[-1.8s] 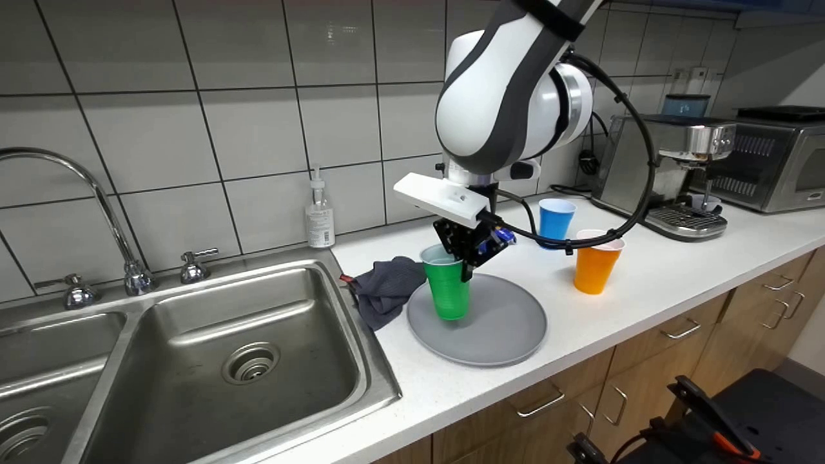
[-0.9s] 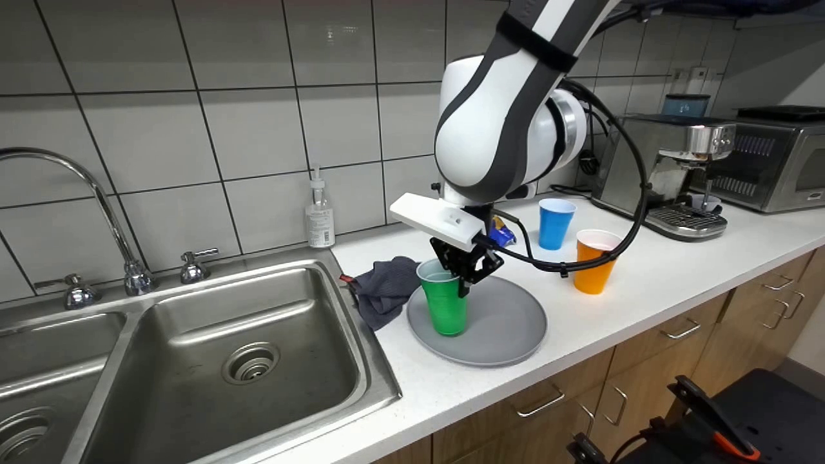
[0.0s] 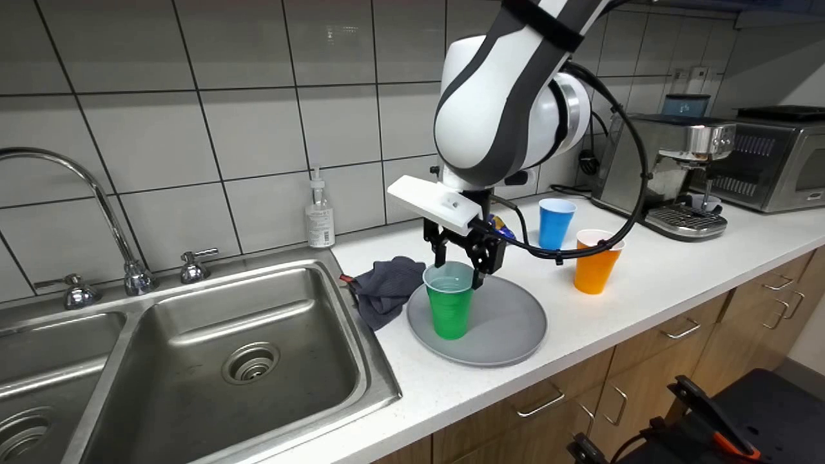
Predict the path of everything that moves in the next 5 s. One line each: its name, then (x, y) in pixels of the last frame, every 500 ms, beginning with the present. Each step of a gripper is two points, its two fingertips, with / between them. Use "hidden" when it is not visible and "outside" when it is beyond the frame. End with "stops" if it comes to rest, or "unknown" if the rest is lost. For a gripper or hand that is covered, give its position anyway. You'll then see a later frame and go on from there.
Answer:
gripper: (476, 284)/(440, 266) (480, 258)/(441, 236) (493, 237)/(458, 214) (513, 223)/(481, 201) (533, 215)/(502, 195) (555, 214)/(518, 198) (575, 220)/(533, 208) (589, 219)/(543, 213) (593, 216)/(548, 213) (592, 217)/(547, 214) (591, 222)/(546, 220)

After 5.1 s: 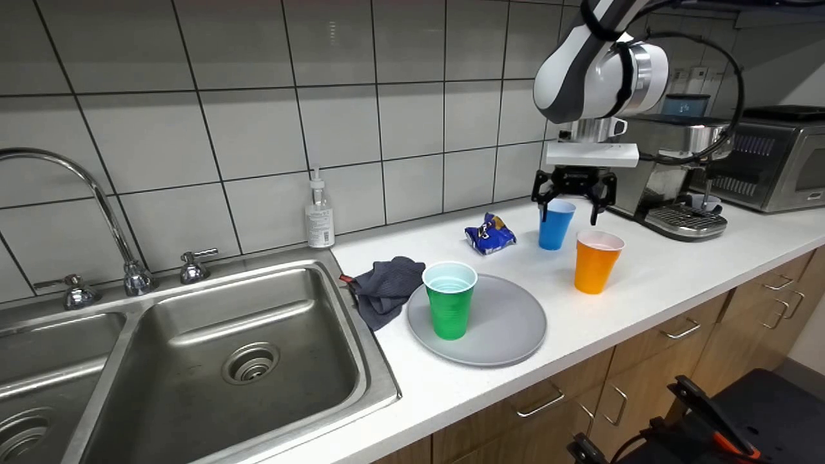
orange plastic cup: (596, 260) (596, 260) (596, 260) (596, 260) (595, 259) (595, 254) (595, 249) (591, 250) (583, 261) (573, 270) (560, 277)
gripper: (591, 223)/(546, 221) (592, 231)/(548, 231) (592, 238)/(548, 238) (593, 245)/(551, 244) (582, 249)/(563, 249) (575, 248)/(572, 248) (575, 237)/(573, 237) (577, 233)/(575, 234) (569, 243)/(566, 243) (551, 254)/(548, 253) (538, 261)/(535, 261)

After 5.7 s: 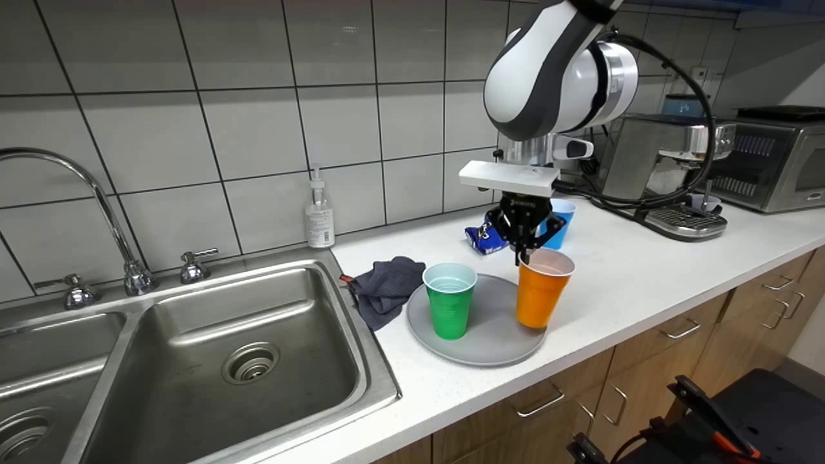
orange plastic cup: (541, 286) (534, 295) (530, 297) stops
gripper: (523, 264)/(521, 264) (516, 272)/(514, 271) (512, 277)/(510, 276) (514, 278)/(507, 275) (528, 279)/(496, 270) (529, 268)/(487, 255) (528, 247)/(488, 234) (539, 229)/(501, 215) (553, 219)/(516, 207) (561, 210)/(522, 200) (579, 192)/(539, 185)

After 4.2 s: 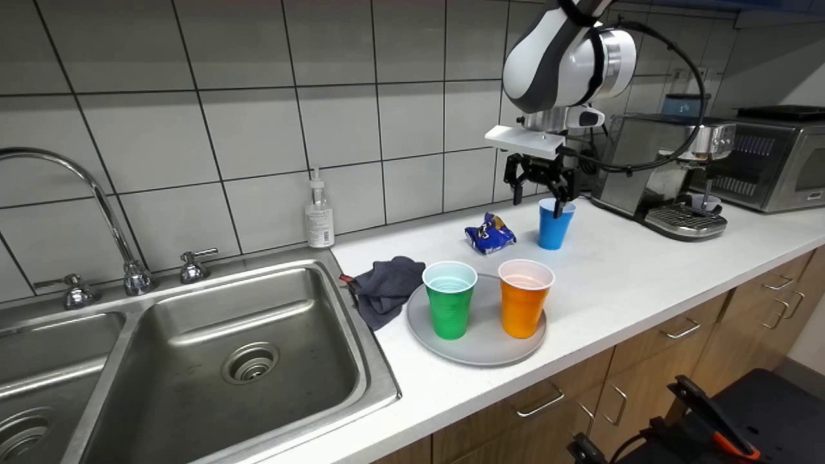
gripper: (557, 216)/(518, 205) (574, 199)/(534, 190) (575, 196)/(536, 190) (574, 199)/(536, 193) (574, 199)/(536, 193) (573, 200)/(534, 194) (567, 197)/(529, 191) (556, 198)/(520, 191) (551, 197)/(517, 191) (550, 202)/(517, 197) (549, 206)/(518, 202)

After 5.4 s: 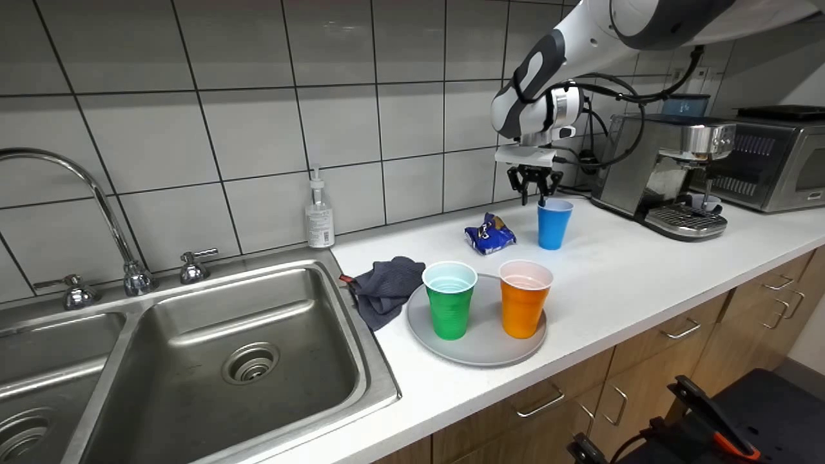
blue plastic cup: (553, 223) (551, 221) (549, 218) (550, 208) (548, 201) (547, 205) (543, 213) (538, 218) (535, 221) (530, 228) (516, 232)
gripper: (543, 207)/(526, 205) (538, 204)/(536, 204) (540, 201)/(538, 200) (540, 191)/(538, 190) (537, 184)/(535, 184) (534, 185)/(533, 185) (532, 192)/(530, 192) (522, 200)/(520, 199) (520, 200)/(517, 200) (514, 205)/(512, 205) (500, 210)/(498, 210)

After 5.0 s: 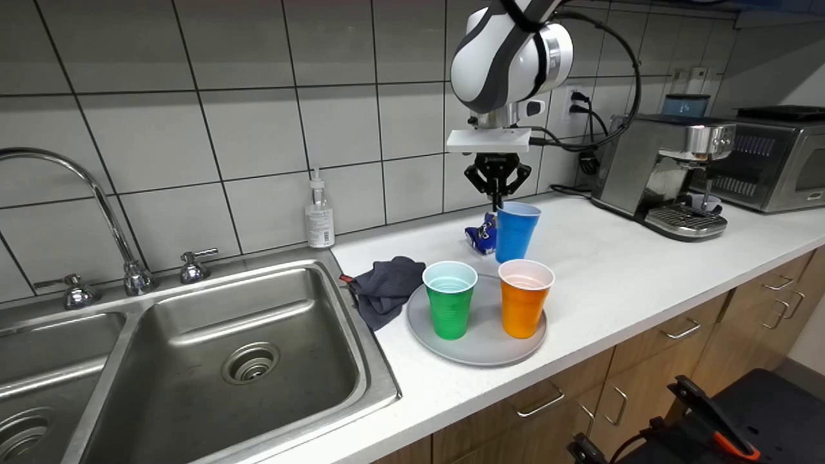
blue plastic cup: (516, 232) (501, 237) (492, 246) (486, 258) (484, 263) stops
gripper: (500, 210)/(498, 210) (485, 214)/(483, 214) (477, 222)/(475, 221) (471, 234)/(469, 233) (470, 241)/(468, 241) (472, 244)/(466, 243) (482, 242)/(454, 238) (484, 230)/(447, 224) (491, 213)/(452, 206) (513, 209)/(470, 203) (529, 205)/(483, 200)

